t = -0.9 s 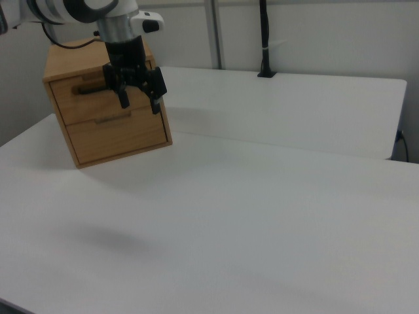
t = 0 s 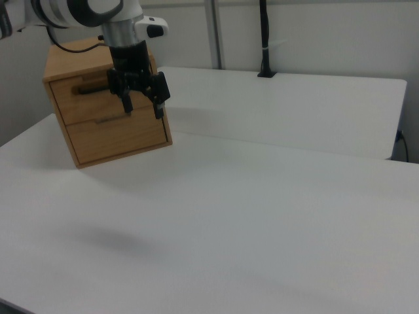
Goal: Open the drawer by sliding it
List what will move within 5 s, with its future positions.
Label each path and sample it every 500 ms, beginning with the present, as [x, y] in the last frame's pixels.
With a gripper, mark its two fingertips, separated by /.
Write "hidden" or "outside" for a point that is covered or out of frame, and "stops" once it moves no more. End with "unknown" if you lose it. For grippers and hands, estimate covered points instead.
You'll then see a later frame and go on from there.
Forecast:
wooden drawer with black handle: [105, 92] [105, 92] [105, 92] [105, 92] [105, 92] [105, 92] [105, 92] [106, 94] [106, 98] [107, 101] [108, 105]
gripper: [160, 117]/[132, 112] [159, 115]/[134, 108] [141, 112]/[127, 96] [126, 102]/[120, 83] [112, 94]/[106, 75] [113, 94]/[109, 82] [110, 96]/[108, 88] [108, 93]/[107, 89] [108, 96]/[106, 92] [110, 103]/[109, 100] [112, 114]/[111, 110]

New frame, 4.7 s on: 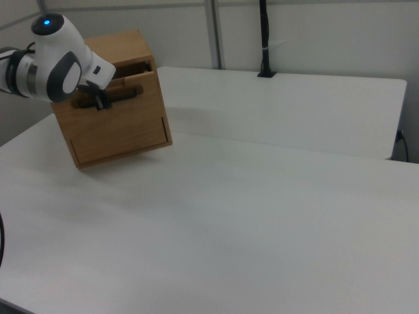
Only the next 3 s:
wooden drawer with black handle: [107, 103] [108, 107] [108, 111] stops
gripper: [110, 107]/[109, 103] [112, 116]/[112, 113] [118, 126]/[117, 122] [122, 133]/[117, 112] [123, 116]/[113, 96] [143, 115]/[116, 107] [135, 120]/[106, 118]

